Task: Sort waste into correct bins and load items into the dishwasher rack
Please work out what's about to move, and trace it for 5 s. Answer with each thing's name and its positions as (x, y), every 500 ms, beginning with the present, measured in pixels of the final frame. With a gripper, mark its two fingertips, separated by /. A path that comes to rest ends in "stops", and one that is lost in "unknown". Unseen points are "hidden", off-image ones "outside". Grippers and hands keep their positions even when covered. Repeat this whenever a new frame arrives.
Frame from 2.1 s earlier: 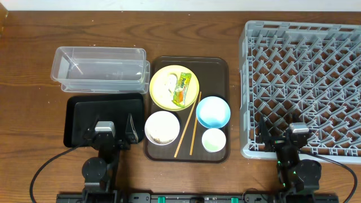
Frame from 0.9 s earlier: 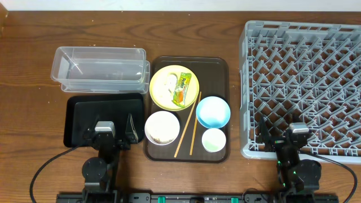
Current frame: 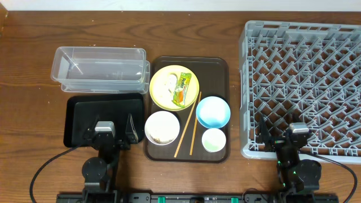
robot's left gripper: (100, 115)/(130, 115) (101, 118)/(130, 117) (102, 115)/(131, 113) (108, 111)/(136, 109) (118, 81)/(145, 81) (147, 68)/(171, 73) (161, 79)/(178, 83) (170, 83)/(171, 83) (157, 60)/(157, 60) (107, 60)/(122, 56) (143, 71)/(161, 71)
robot's right gripper: (261, 116)/(292, 114) (261, 116)/(291, 114) (262, 110)/(292, 111) (263, 103)/(294, 105) (262, 102)/(292, 105) (262, 103)/(292, 105) (262, 104)/(292, 106) (262, 104)/(292, 106) stops

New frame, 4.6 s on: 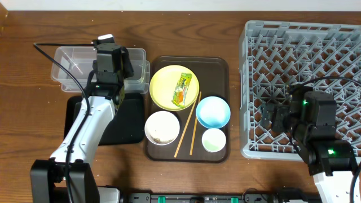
green and yellow snack wrapper: (182, 89) (182, 89) (182, 89) (174, 79) (154, 54) (105, 47) (120, 68) stops
robot's left gripper: (106, 60)/(123, 56) (149, 73)/(167, 74) (169, 93)/(186, 96) (182, 98)/(182, 99) (160, 69)/(161, 70) (112, 65)/(112, 65) (109, 66)/(117, 55) (130, 98)/(150, 89) (162, 113)/(182, 114) (171, 122)/(184, 124) (176, 126)/(182, 127)

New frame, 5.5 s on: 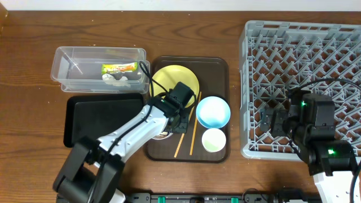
pinkish white bowl: (160, 123) (151, 118) (136, 113) (125, 111) (123, 111) (120, 111) (117, 112) (127, 110) (136, 108) (152, 119) (164, 127)
leftover rice: (160, 126) (151, 122) (132, 120) (117, 121) stops
robot's left gripper: (177, 126)/(177, 126) (168, 117)/(169, 117) (142, 104)/(143, 104) (128, 101)/(128, 101) (115, 98)/(114, 98) (113, 98)/(113, 98) (114, 101)/(114, 100) (113, 98)/(112, 97) (140, 101)/(141, 101) (176, 127)/(179, 128) (171, 126)/(183, 130)

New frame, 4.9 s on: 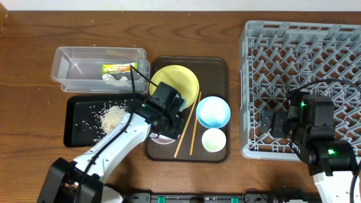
pale green cup: (214, 140) (214, 140) (213, 141) (208, 147) (211, 155) (215, 149) (215, 149) (205, 133) (194, 101) (199, 98) (204, 95)
robot's left gripper: (173, 128)/(182, 131) (182, 119)/(195, 126) (196, 138)/(207, 145) (199, 141)/(202, 143) (181, 101)/(181, 101) (193, 124)/(202, 127) (200, 141)/(210, 147) (201, 139)/(202, 139) (183, 89)/(184, 89) (201, 96)/(201, 96) (202, 99)/(203, 99)
robot's right gripper: (261, 113)/(291, 116) (261, 114)/(291, 116) (261, 114)/(291, 117) (261, 114)/(291, 117) (264, 107)/(295, 110) (264, 109)/(295, 113) (264, 111)/(295, 114) (264, 111)/(295, 115) (260, 104)/(290, 106) (222, 112)/(235, 99) (207, 113)/(208, 92)

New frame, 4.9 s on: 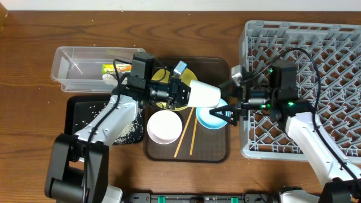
pale green cup: (204, 95) (203, 95) (203, 95) (226, 90) (272, 84) (309, 114) (314, 121) (312, 124) (311, 125) hidden (311, 125)
robot's left gripper: (202, 99)/(202, 99) (203, 101)/(203, 100) (202, 101)/(204, 99) (178, 91)/(183, 89) (144, 100)/(152, 99) (135, 102)/(144, 101) (135, 103)/(144, 102) (133, 105)/(146, 103) (121, 119)/(136, 116) (117, 120)/(133, 117) (117, 120)/(133, 116)
robot's right gripper: (209, 112)/(211, 91) (205, 109)/(206, 94) (205, 105)/(207, 94) (228, 97)/(236, 93) (274, 94)/(289, 95) (312, 116)/(331, 123) (304, 121)/(322, 128) (297, 111)/(324, 121) (247, 85)/(269, 81) (220, 102)/(235, 95) (222, 109)/(228, 107)

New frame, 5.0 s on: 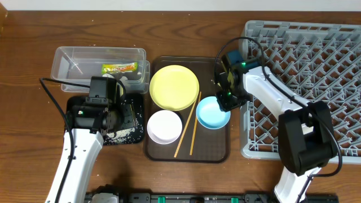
pinkish white bowl: (164, 127) (164, 127) (164, 127) (164, 127) (164, 127) (164, 127) (164, 127) (164, 127) (172, 116) (186, 99) (199, 81)
light blue bowl: (213, 112) (218, 100) (245, 66) (275, 41) hidden hidden hidden (259, 51) stops
robot's left gripper: (117, 120)/(133, 116) (117, 120)/(133, 117) (117, 120)/(133, 116) (117, 119)/(133, 116) (117, 119)/(133, 116) (117, 118)/(133, 115) (117, 118)/(133, 115) (111, 125)/(127, 120) (92, 133)/(109, 123) stops
robot's right gripper: (222, 109)/(228, 107) (229, 105)/(229, 105) (268, 58)/(268, 58) (308, 28)/(308, 28) (297, 35)/(297, 35) (284, 45)/(284, 45) (263, 58)/(280, 57) (230, 68)/(248, 67) (189, 110)/(202, 104) (178, 126)/(183, 123) (197, 102)/(197, 102)

